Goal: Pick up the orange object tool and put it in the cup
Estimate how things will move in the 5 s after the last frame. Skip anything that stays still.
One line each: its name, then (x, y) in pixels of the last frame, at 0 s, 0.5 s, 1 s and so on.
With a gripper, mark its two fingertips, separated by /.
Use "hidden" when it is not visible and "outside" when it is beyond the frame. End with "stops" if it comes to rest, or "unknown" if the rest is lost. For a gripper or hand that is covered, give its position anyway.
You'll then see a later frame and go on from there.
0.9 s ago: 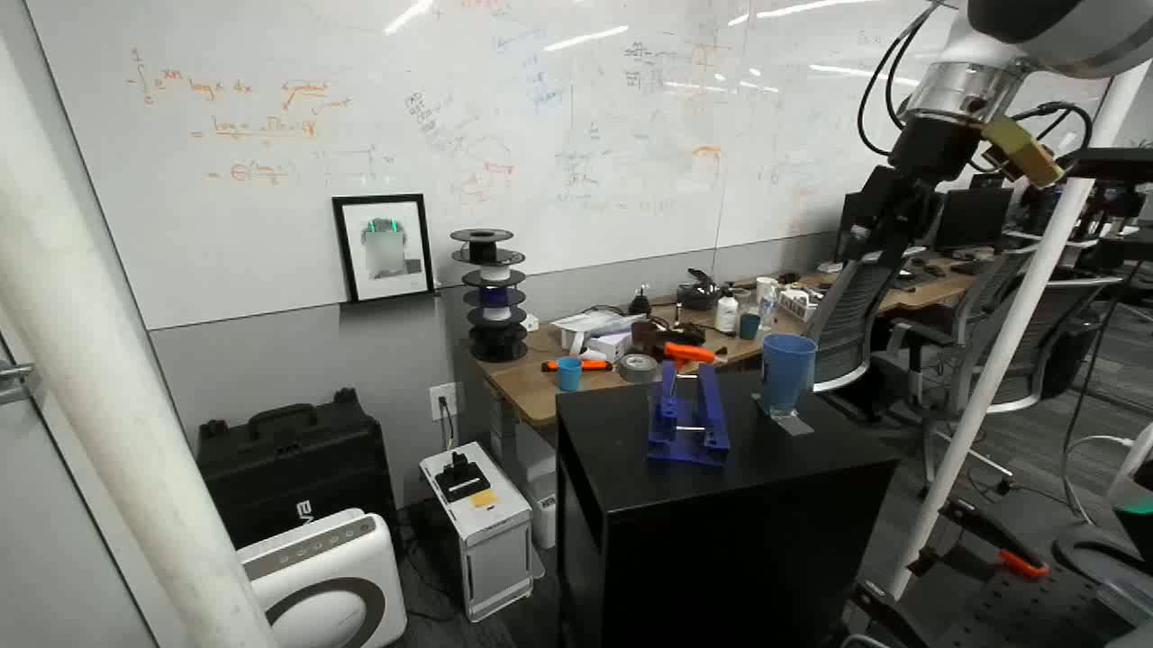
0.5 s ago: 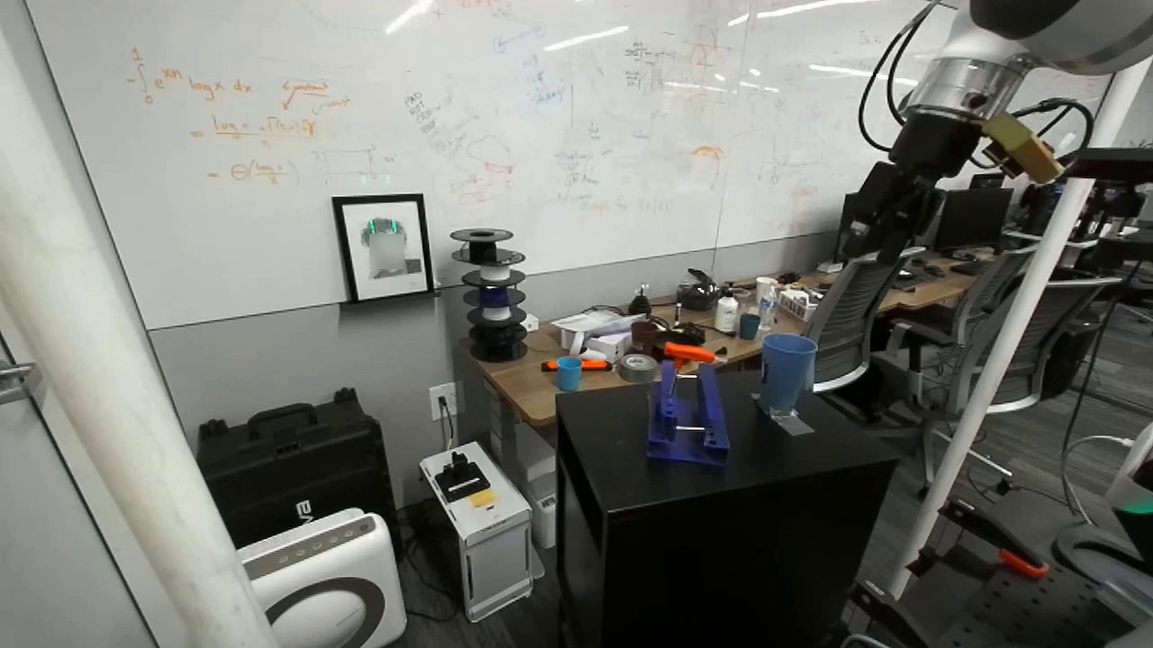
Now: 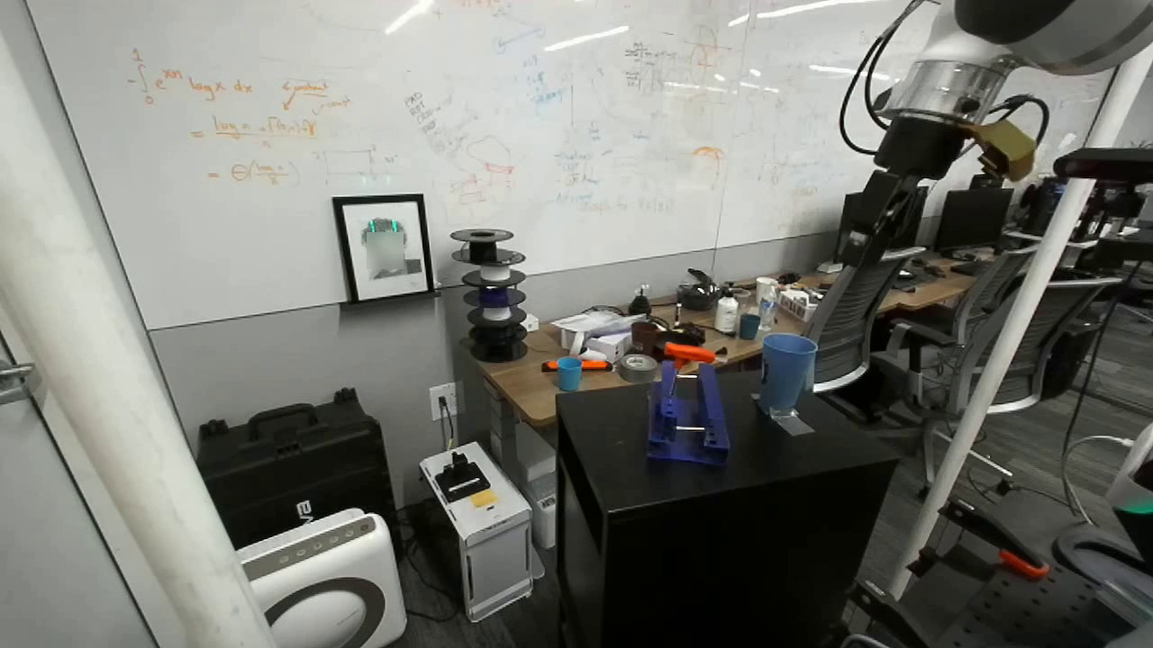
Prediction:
orange T-handle hex key: (686, 360) (686, 360) (685, 359) (683, 358) (681, 356) (703, 315) (726, 274) (750, 248) (782, 280) (791, 279) (784, 255)
dark blue tool rack: (688, 416) (688, 416) (686, 415) (685, 413) (683, 412) (674, 412) (666, 412) stops
gripper: (866, 264)/(847, 265) (782, 294)/(782, 309) (730, 313)/(736, 333) (688, 336)/(694, 357) (675, 354)/(678, 361) (668, 340)/(669, 345) (673, 279)/(674, 284) (761, 235)/(759, 240) (808, 280)/(802, 284) (787, 265)/(780, 269) (795, 232)/(786, 236)

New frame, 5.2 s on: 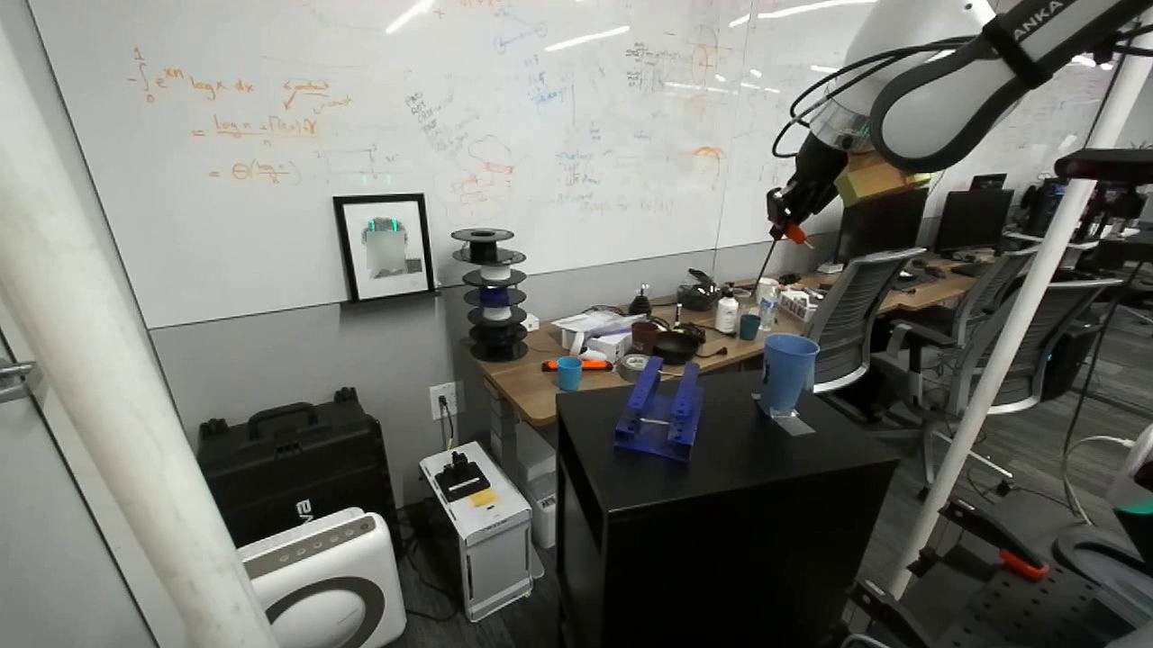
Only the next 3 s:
orange T-handle hex key: (782, 245) (784, 268) (790, 288) (803, 302) (815, 317) (818, 333) (814, 351)
gripper: (784, 233)/(775, 236) (776, 265)/(766, 267) (798, 265)/(788, 267) (823, 280)/(811, 281) (827, 311)/(815, 311) (826, 300)/(814, 298) (844, 274)/(810, 261)

